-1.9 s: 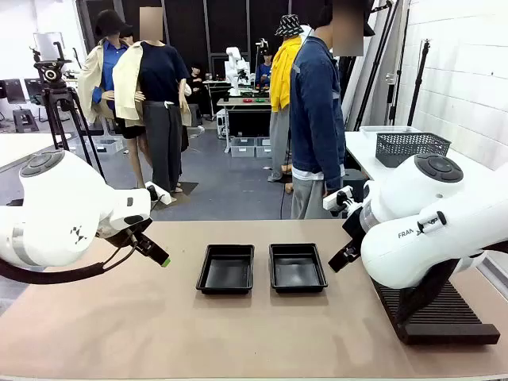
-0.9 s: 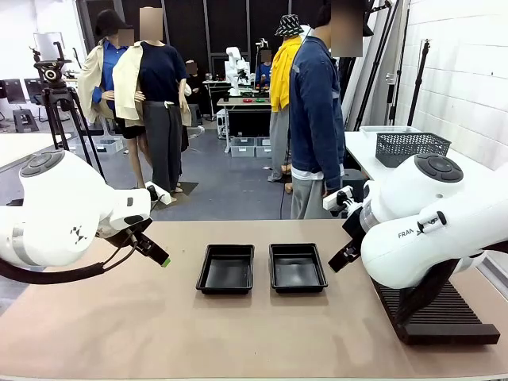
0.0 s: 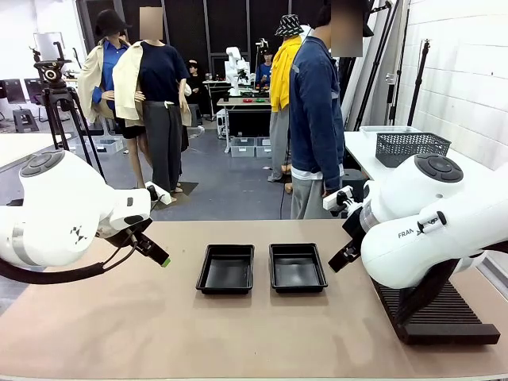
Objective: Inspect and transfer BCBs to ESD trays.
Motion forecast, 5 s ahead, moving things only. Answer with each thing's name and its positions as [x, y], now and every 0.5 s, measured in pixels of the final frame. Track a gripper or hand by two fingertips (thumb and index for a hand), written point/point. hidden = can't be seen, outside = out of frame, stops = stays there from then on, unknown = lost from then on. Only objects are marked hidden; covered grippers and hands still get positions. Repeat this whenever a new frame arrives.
green circuit board: hidden hidden hidden hidden hidden hidden hidden hidden [388, 110] [376, 121] [368, 120]
hand on the left: [332, 202]/[329, 209] [332, 202]/[329, 209] [333, 199]/[329, 206] [349, 170]/[349, 176] [365, 141]/[369, 145] [399, 152]/[405, 157] [409, 150]/[416, 154] [400, 133]/[406, 137] [392, 116]/[397, 120] [377, 119]/[381, 124] [371, 117]/[375, 121]
hand on the right: outside outside outside outside outside outside outside outside [347, 132]/[344, 138] [364, 113]/[371, 118] [364, 114]/[371, 119]
robot's left gripper: [165, 264]/[142, 248] [165, 264]/[142, 248] [160, 252]/[137, 238] [128, 207]/[113, 209] [91, 190]/[86, 207] [54, 185]/[50, 207] [39, 188]/[36, 210] [30, 179]/[28, 203] stops
robot's right gripper: [358, 250]/[333, 268] [358, 250]/[333, 268] [357, 239]/[331, 253] [364, 200]/[339, 201] [389, 184]/[376, 168] [438, 191]/[437, 166] [451, 201]/[451, 178] [455, 193]/[457, 172] stops

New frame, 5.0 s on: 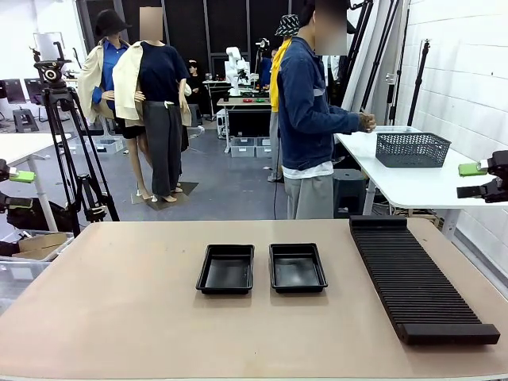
green circuit board: [368, 120] [366, 121] [390, 119] [396, 146] [395, 186] [399, 214] [403, 241] [404, 252] [405, 252] stops
hand on the left: [371, 117]/[375, 121] [371, 118]/[376, 123] [387, 113]/[392, 118] [393, 137]/[399, 145] [394, 173]/[401, 185] [400, 202]/[407, 213] [407, 230]/[412, 240] [409, 240]/[414, 250] [410, 241]/[414, 251] [411, 242]/[418, 251] [391, 214]/[399, 222]
hand on the right: [364, 114]/[371, 119] [362, 114]/[369, 118] [355, 131]/[355, 136] outside outside outside outside outside outside outside outside

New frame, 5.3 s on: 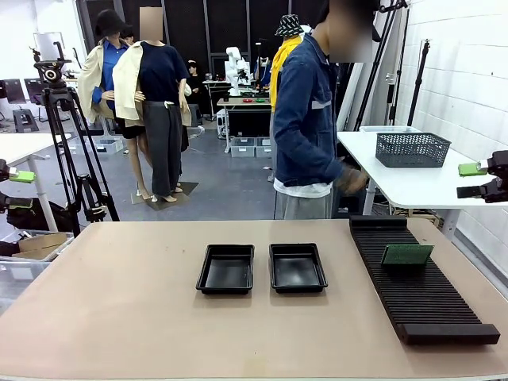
green circuit board: hidden hidden hidden hidden hidden hidden [406, 117] [393, 112] [390, 114] [403, 115] [418, 114]
hand on the left: [362, 176]/[365, 184] [306, 199]/[304, 205] [319, 202]/[316, 209] [337, 204]/[333, 211] [337, 209]/[333, 216] [329, 208]/[326, 214] [357, 182]/[356, 189] [384, 127]/[388, 133] [392, 114]/[397, 119] [405, 116]/[409, 121] [421, 114]/[426, 120]
hand on the right: outside outside outside outside [410, 138]/[416, 140] [409, 151]/[418, 153] [403, 118]/[407, 129] [386, 104]/[392, 113] [385, 108]/[392, 113] [395, 109]/[402, 114] [407, 106]/[414, 111]
robot's right gripper: [455, 194]/[457, 172] [451, 184]/[452, 165] [438, 173]/[439, 174] [418, 173]/[426, 192] [420, 193]/[435, 216] [417, 204]/[431, 228] [412, 220]/[425, 243] [406, 232]/[419, 254] [402, 241]/[414, 263] [399, 241]/[411, 263] [400, 241]/[408, 259]

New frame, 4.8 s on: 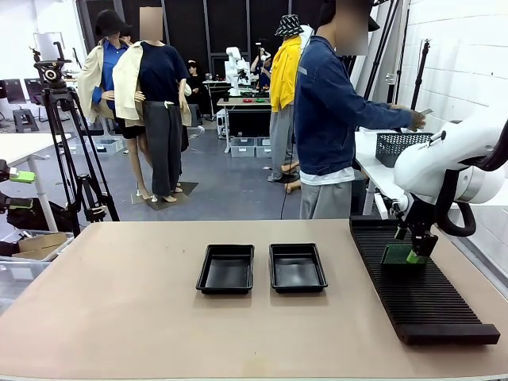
green circuit board: [407, 255] [407, 255] [406, 253] [406, 250] [410, 231] [416, 206] [398, 205] [375, 210] [351, 215] [297, 234] [246, 250]
hand on the right: [406, 108]/[414, 113] [407, 103]/[414, 109] [404, 104]/[411, 109] [408, 102]/[415, 107] [407, 104]/[413, 109] [393, 108]/[398, 113] outside outside outside outside outside
robot's right gripper: [400, 239]/[410, 260] [401, 245]/[406, 256] [404, 251]/[404, 252] [404, 250]/[404, 251] [408, 227]/[408, 228] [414, 201]/[414, 202] [408, 197]/[408, 198] [399, 208]/[399, 209] [351, 206]/[350, 206] [293, 223]/[292, 223] [248, 238]/[246, 238]

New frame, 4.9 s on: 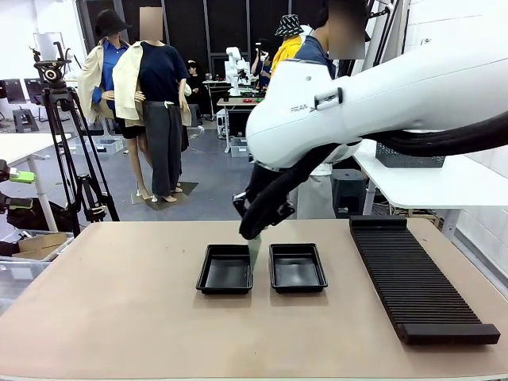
green circuit board: [254, 248] [216, 254] [202, 254] [198, 253] [201, 250] [206, 251] [213, 260] [214, 264] stops
green circuit board: hidden hidden hidden hidden hidden hidden hidden [369, 197] [398, 242] [407, 252] [409, 255]
hand on the left: outside outside outside outside outside outside outside [373, 186]/[381, 197] [406, 233]/[413, 244] [415, 242]/[421, 254] [417, 245]/[422, 257]
robot's right gripper: [256, 236]/[254, 236] [218, 242]/[217, 242] [204, 238]/[203, 238] [201, 238]/[200, 238] [202, 238]/[201, 238] [217, 229]/[216, 229] [219, 244]/[218, 244] [223, 245]/[222, 245] [220, 249]/[219, 248] stops

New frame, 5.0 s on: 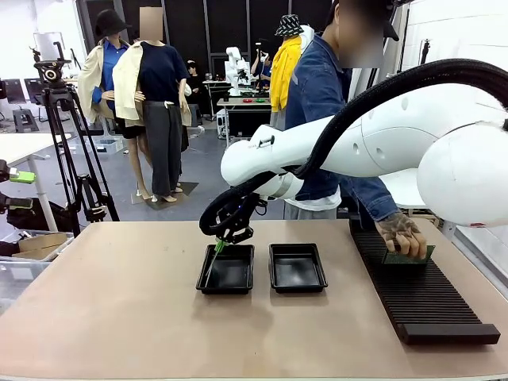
green circuit board: [214, 265] [214, 265] [214, 265] [214, 265] [214, 265] [218, 265] [224, 270] stops
hand on the left: [417, 245]/[422, 257] [418, 243]/[426, 254] [417, 230]/[431, 238] [373, 216]/[380, 223] [329, 202]/[328, 208] [338, 188]/[334, 195] outside outside outside outside outside
robot's left gripper: [31, 180]/[29, 203] [31, 180]/[29, 203] [31, 180]/[29, 203] [31, 180]/[29, 203] [31, 180]/[29, 203] [31, 180]/[29, 203] [31, 180]/[29, 203] [31, 180]/[29, 203] [31, 180]/[29, 203] [31, 180]/[29, 203] [54, 186]/[46, 207]
robot's right gripper: [220, 249]/[219, 248] [220, 249]/[219, 248] [220, 249]/[219, 248] [220, 249]/[219, 248] [220, 249]/[219, 249] [227, 255]/[215, 249] [244, 239]/[216, 228] [255, 234]/[223, 227] [255, 235]/[223, 227] [255, 235]/[223, 227] [272, 219]/[240, 212]

